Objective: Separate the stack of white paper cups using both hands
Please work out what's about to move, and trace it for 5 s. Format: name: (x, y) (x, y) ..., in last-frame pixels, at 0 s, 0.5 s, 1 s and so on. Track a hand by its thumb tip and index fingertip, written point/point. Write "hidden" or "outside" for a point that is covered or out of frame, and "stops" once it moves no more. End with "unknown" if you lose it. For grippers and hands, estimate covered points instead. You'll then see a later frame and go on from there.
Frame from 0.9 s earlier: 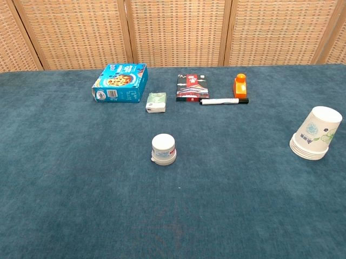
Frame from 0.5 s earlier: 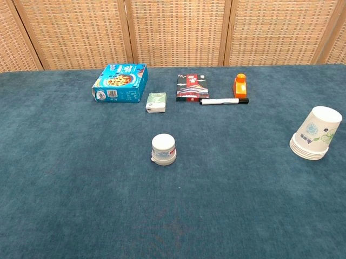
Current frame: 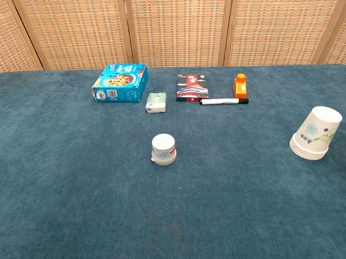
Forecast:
stack of white paper cups: (316, 133) (316, 133) (316, 133) (313, 132) (261, 103) (197, 80) (155, 69) (153, 69) (155, 70) (157, 68) (159, 67)
single white paper cup with flower print: (314, 137) (314, 137) (314, 137) (311, 135) (258, 106) (193, 82) (151, 70) (148, 70) (151, 70) (153, 68) (154, 66)
left robot hand: outside outside outside outside outside outside (94, 72)/(102, 11) (122, 67)/(135, 30) (129, 59)/(137, 36) (133, 53)/(137, 43) (134, 49)/(139, 45)
right robot hand: outside (332, 136)/(301, 89) (326, 141)/(302, 111) (319, 139)/(304, 115) (267, 105)/(260, 82) (201, 75)/(202, 70) (158, 58)/(165, 67) (156, 57)/(163, 68) (159, 58)/(166, 69) (162, 61)/(168, 71) (164, 63)/(170, 72)

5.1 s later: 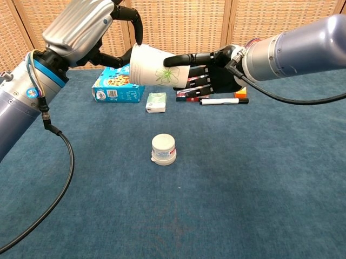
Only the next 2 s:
stack of white paper cups: (159, 67) (192, 73) (233, 90) (259, 109) (251, 105)
single white paper cup with flower print: (154, 66) (107, 62) (57, 89) (36, 114) (63, 128)
left robot hand: (135, 49)/(139, 45) (90, 43)/(96, 37) (47, 68)/(53, 65) (35, 91)/(46, 86) (12, 73)/(24, 45)
right robot hand: (164, 63)/(170, 72) (195, 69)/(201, 74) (234, 90)/(236, 80) (264, 114)/(257, 96) (300, 109)/(278, 62)

